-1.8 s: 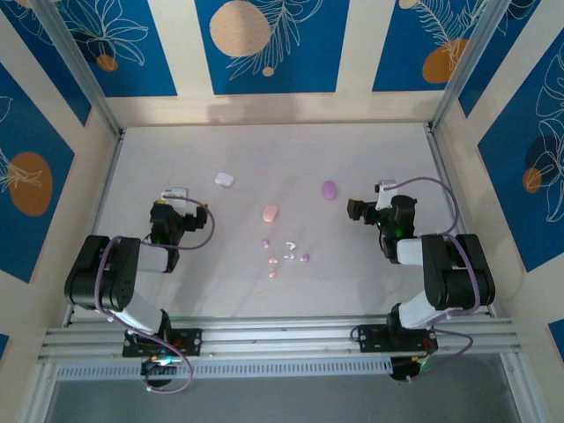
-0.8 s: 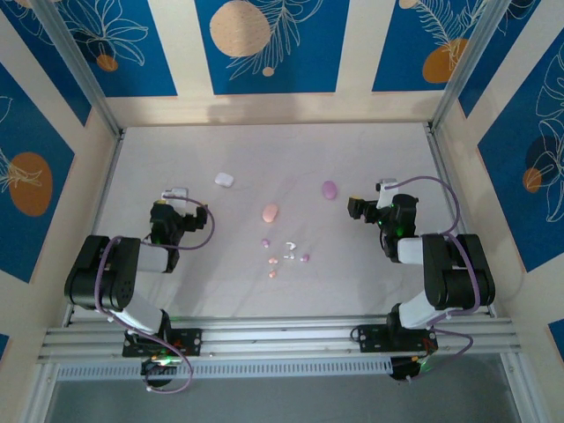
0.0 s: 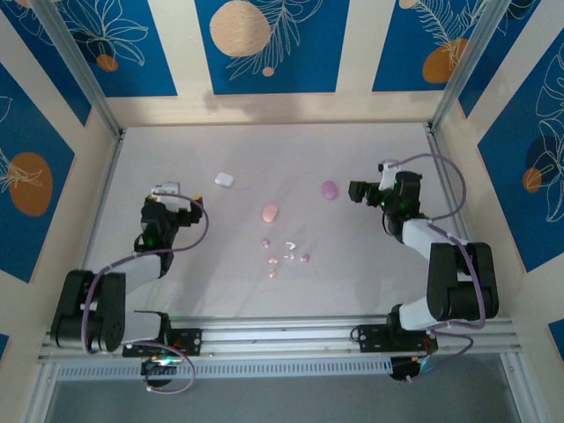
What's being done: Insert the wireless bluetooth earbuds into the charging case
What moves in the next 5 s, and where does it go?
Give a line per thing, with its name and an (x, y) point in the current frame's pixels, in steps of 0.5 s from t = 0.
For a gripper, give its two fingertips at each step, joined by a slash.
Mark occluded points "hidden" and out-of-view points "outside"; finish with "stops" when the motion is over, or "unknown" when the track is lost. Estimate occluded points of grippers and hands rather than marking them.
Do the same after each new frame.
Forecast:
pink charging case: (271, 212) (271, 212) (271, 212) (271, 212) (277, 213) (281, 213) hidden hidden (286, 197) (291, 201) (295, 205)
robot's left gripper: (163, 195)/(194, 196) (165, 201)/(192, 193) (174, 220)/(198, 208) (174, 227)/(198, 215) (174, 227)/(198, 214) (176, 227)/(199, 215) (180, 226)/(202, 216) (190, 218)/(207, 210) (218, 198)/(233, 197) (272, 201)/(286, 205) (287, 203)/(295, 206)
robot's right gripper: (354, 183)/(382, 182) (323, 171)/(339, 174) (275, 202)/(294, 203) (262, 209)/(283, 209) (274, 218)/(291, 216) (271, 214)/(285, 207) (273, 220)/(285, 213) (279, 218)/(287, 212) (285, 211)/(292, 201) stops

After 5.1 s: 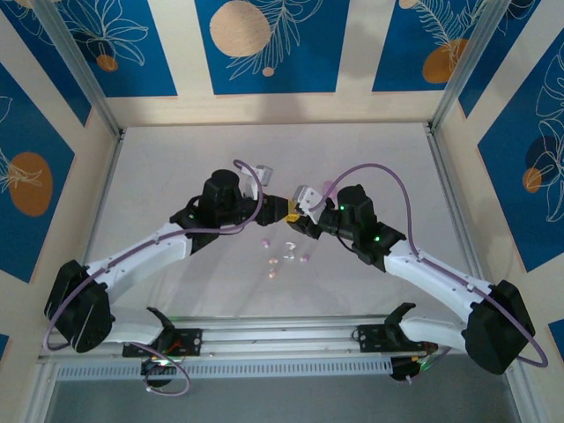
pink charging case: (296, 205) (296, 201) (295, 197) (294, 197) (292, 199) (291, 201) (291, 202) (290, 205) (288, 210) stops
robot's left gripper: (287, 203)/(293, 205) (289, 201)/(291, 200) (291, 195)/(293, 194) (290, 194)/(292, 193) (290, 197)/(292, 196) (290, 197)/(293, 195) (290, 196)/(292, 195) (282, 197)/(293, 208) (280, 205)/(287, 228) stops
robot's right gripper: (286, 214)/(292, 202) (293, 216)/(302, 198) (296, 209)/(303, 192) (295, 204)/(299, 193) (292, 211)/(297, 196) (290, 212)/(296, 195) (290, 209)/(294, 195) (291, 213)/(293, 202) (292, 220)/(291, 210) stops

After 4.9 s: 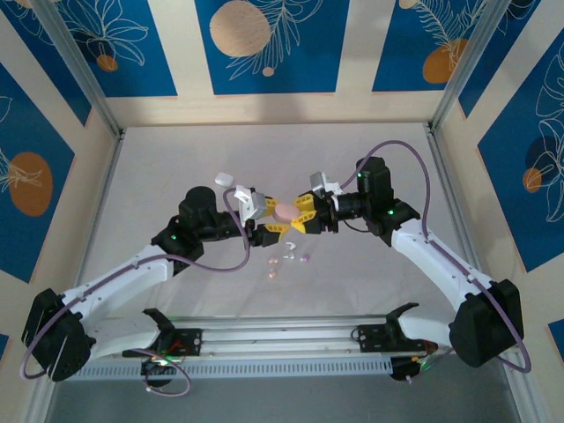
robot's right gripper: (291, 221)/(290, 211) (291, 221)/(290, 211) (292, 221)/(291, 210) (293, 224)/(291, 213) (293, 221)/(291, 205) (290, 215)/(290, 204) (289, 211)/(289, 202) (287, 207)/(287, 204) stops

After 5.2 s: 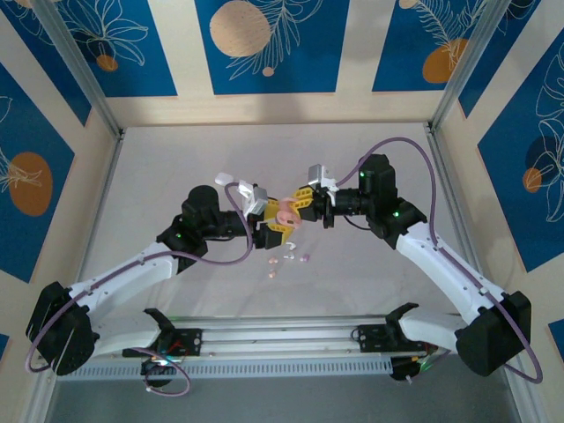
pink charging case: (288, 214) (288, 214) (287, 213) (282, 212) (249, 201) (234, 205) (237, 205) (239, 205) stops
robot's left gripper: (289, 212)/(293, 230) (289, 213)/(293, 230) (290, 216)/(292, 227) (282, 216)/(285, 226) (250, 204)/(257, 214) (234, 207)/(241, 218) (237, 208)/(244, 218) (238, 208)/(246, 218) stops
robot's right gripper: (288, 206)/(289, 202) (288, 206)/(289, 202) (288, 206)/(289, 201) (300, 194)/(307, 181) (301, 219)/(307, 221) (268, 247)/(277, 247) (266, 257)/(275, 255) stops

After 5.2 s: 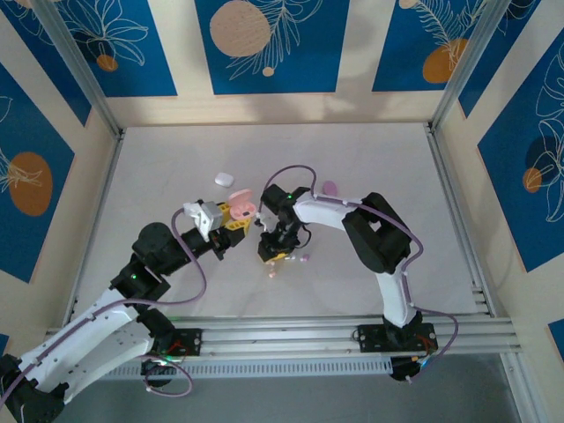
pink earbud: (272, 262) (272, 263) (289, 258) (319, 249) (337, 245) (334, 249) (328, 251) stops
robot's right gripper: (265, 262)/(273, 259) (265, 264)/(273, 261) (267, 264)/(272, 261) (286, 239)/(291, 238) (336, 244)/(342, 245) (329, 246)/(339, 246) (318, 251)/(327, 250) (321, 244)/(331, 244) stops

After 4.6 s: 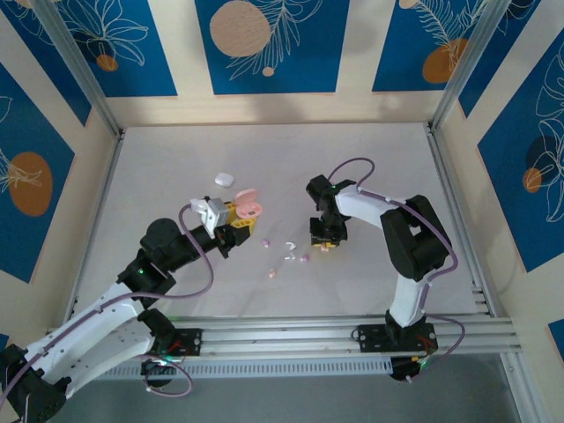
pink charging case: (248, 204) (248, 204) (248, 204) (248, 204) (252, 205) (262, 204) (271, 200) (275, 199) stops
pink earbud: (324, 249) (324, 249) (320, 242) (316, 235) (299, 212) (300, 208) (300, 204) (291, 204) (280, 206) stops
robot's left gripper: (247, 208)/(254, 217) (247, 208)/(254, 217) (247, 208)/(254, 217) (248, 208)/(254, 217) (251, 209)/(258, 218) (261, 207)/(267, 217) (272, 202)/(278, 211) (274, 201)/(280, 210) stops
robot's right gripper: (319, 244)/(327, 244) (320, 245)/(327, 245) (321, 245)/(326, 245) (312, 231)/(316, 233) (297, 204)/(297, 208) (297, 200)/(298, 204) (299, 194)/(300, 196) (289, 195)/(290, 197) (275, 200)/(278, 201) (270, 198)/(273, 200) (270, 201)/(275, 202)

